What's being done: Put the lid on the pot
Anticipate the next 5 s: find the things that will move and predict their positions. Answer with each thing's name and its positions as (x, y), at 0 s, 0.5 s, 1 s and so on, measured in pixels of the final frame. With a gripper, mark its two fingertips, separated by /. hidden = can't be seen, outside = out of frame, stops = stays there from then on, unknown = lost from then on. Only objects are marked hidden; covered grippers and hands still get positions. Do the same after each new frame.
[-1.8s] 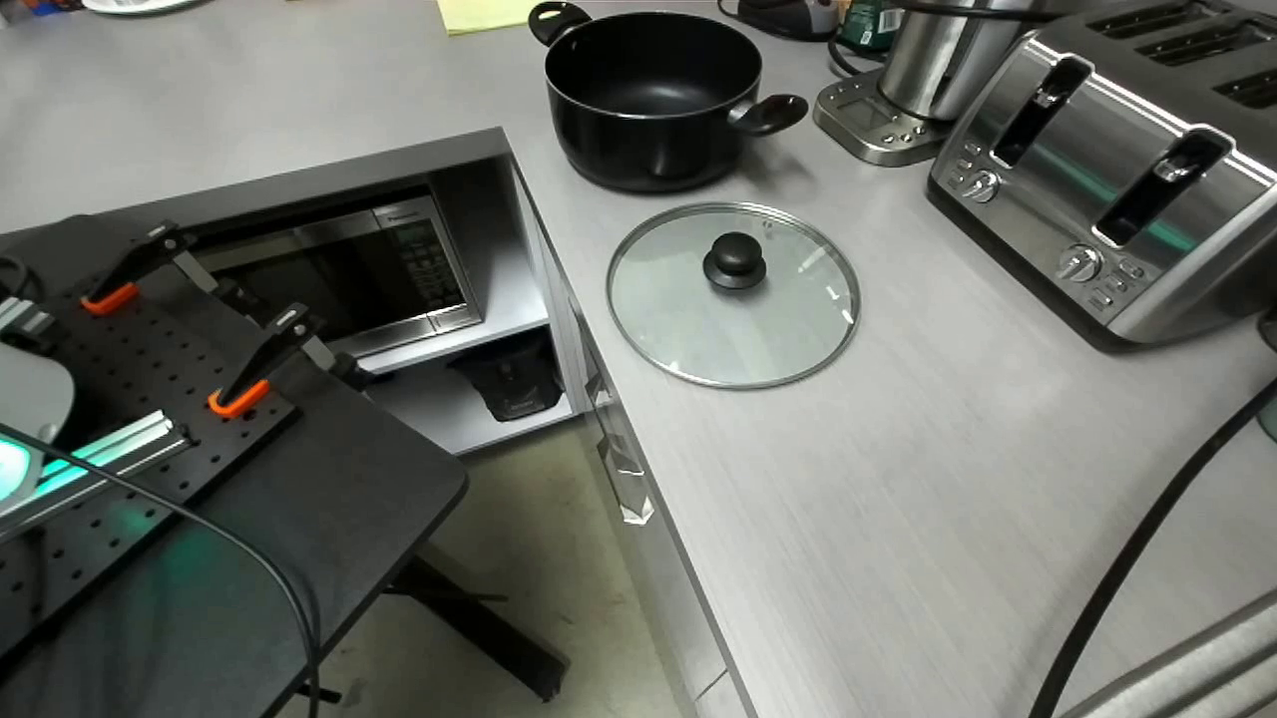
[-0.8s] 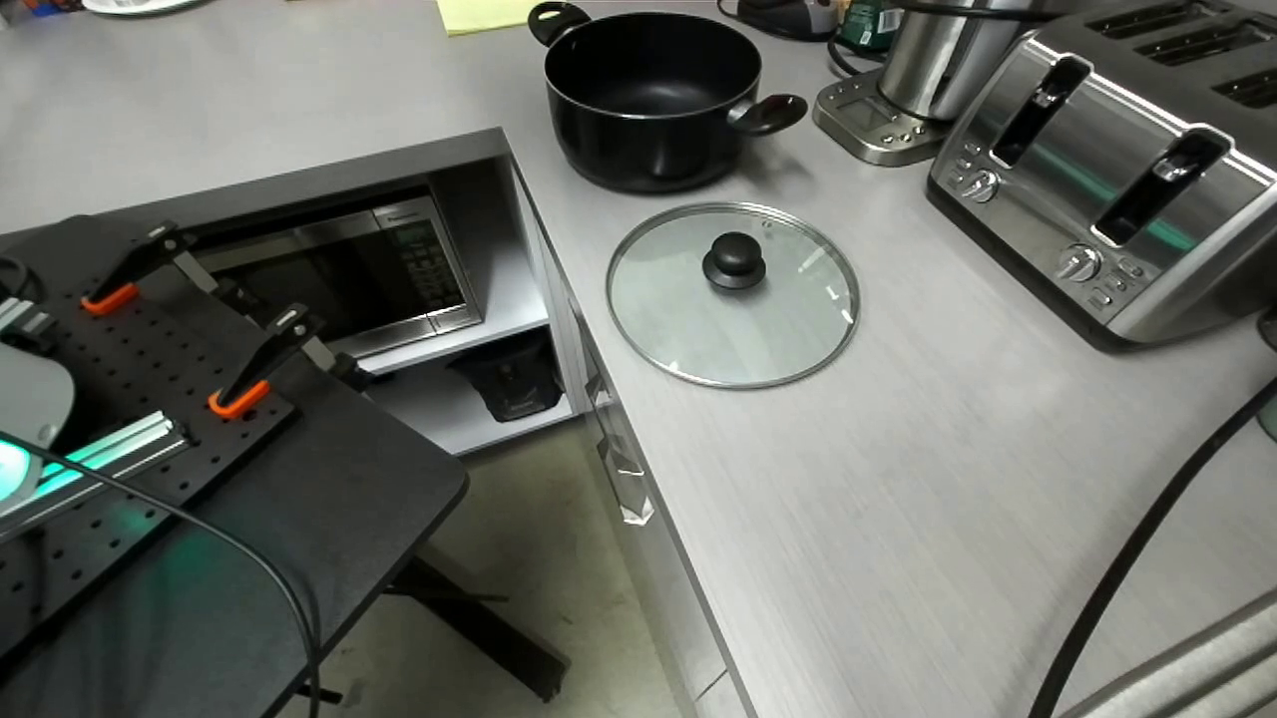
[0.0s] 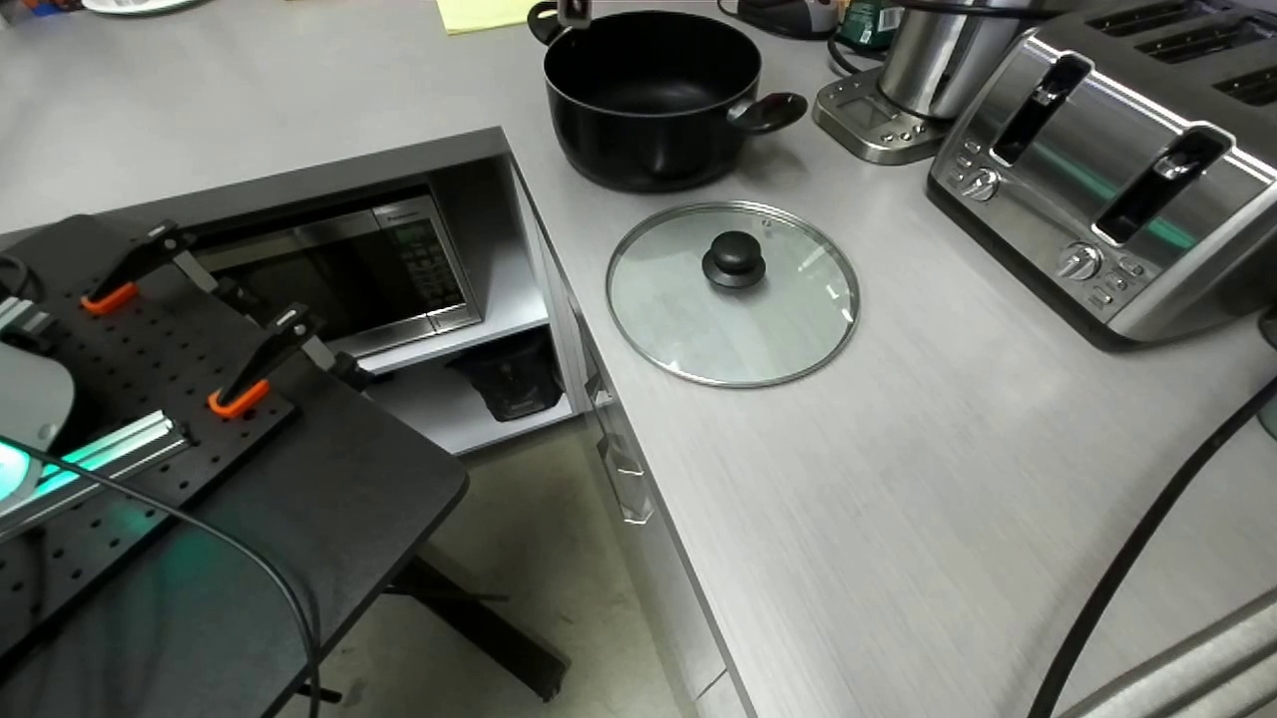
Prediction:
glass lid with black knob: (732, 291) (732, 291) (732, 291) (732, 291) (732, 291) (732, 291) (733, 292) (735, 293) (736, 295) (744, 286) (738, 245)
gripper: (577, 26)/outside (626, 132)/(624, 78) (671, 210)/(681, 148) (695, 257)/(713, 196) (714, 280)/(738, 223) (720, 281)/(746, 227) (719, 274)/(743, 224) (717, 290)/(740, 242) (734, 281)/(748, 250) (744, 270)/(756, 244) (734, 227)/(743, 198)

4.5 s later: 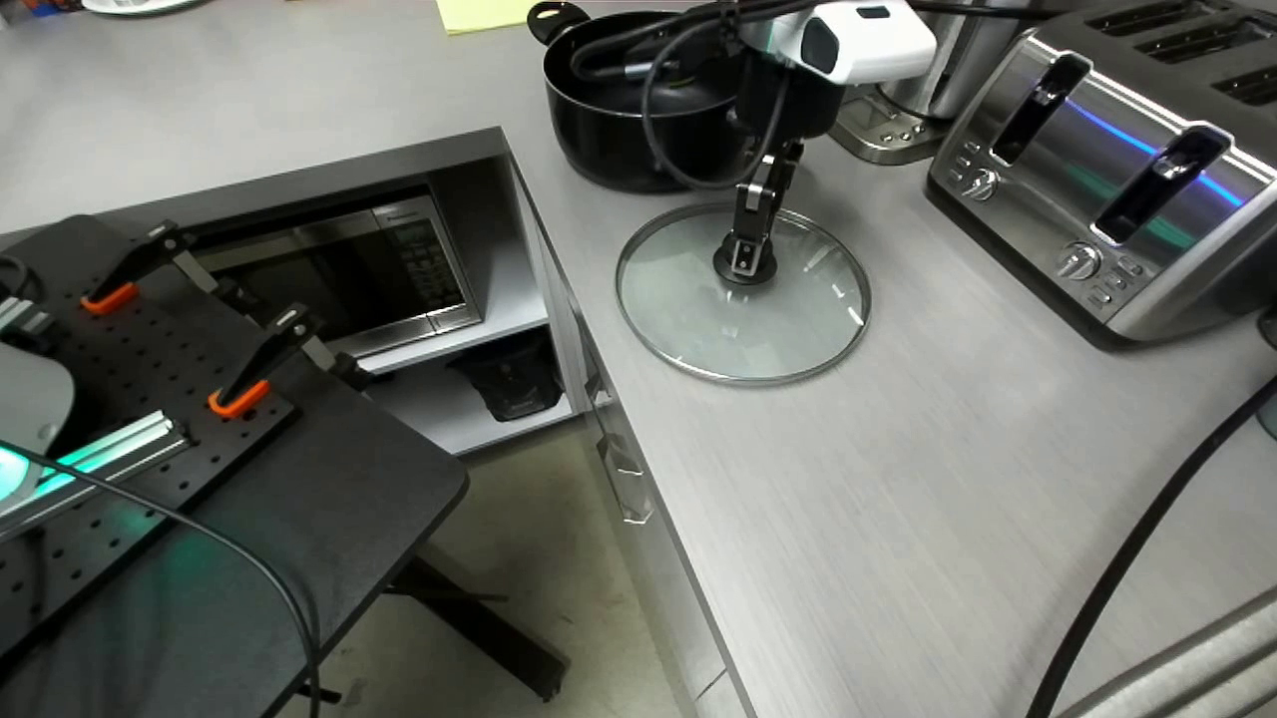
glass lid with black knob: (744, 289) (739, 248) (688, 216) (642, 176) (605, 84) (582, 6) (610, 1) (639, 3) (652, 10) (657, 23) (662, 36)
gripper: (744, 271)/(756, 245) (736, 231)/(745, 202) (688, 197)/(695, 164) (643, 154)/(645, 119) (603, 57)/(600, 27) outside outside outside outside outside outside

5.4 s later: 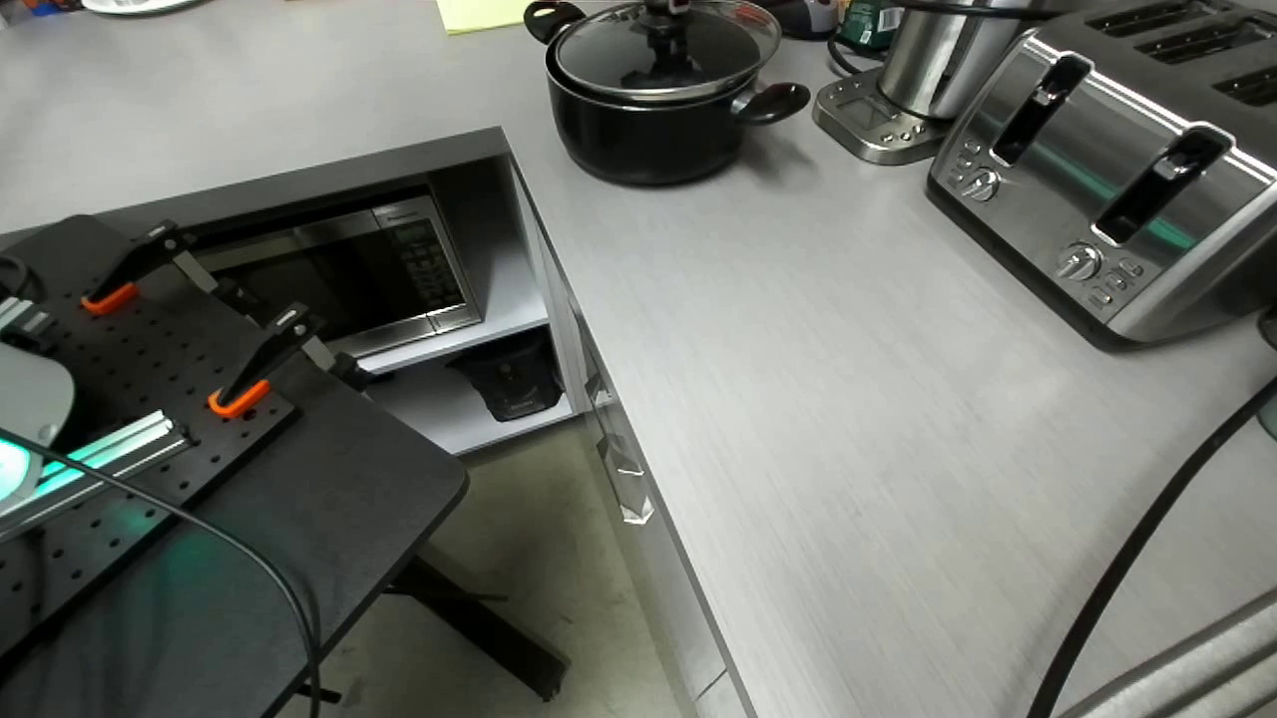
gripper: (681, 5)/outside (682, 7)/outside (676, 2)/outside (676, 3)/outside (672, 2)/outside (670, 3)/outside (664, 5)/outside (660, 10)/(643, 1) (660, 14)/(642, 4) (662, 18)/(629, 2) (641, 11)/outside

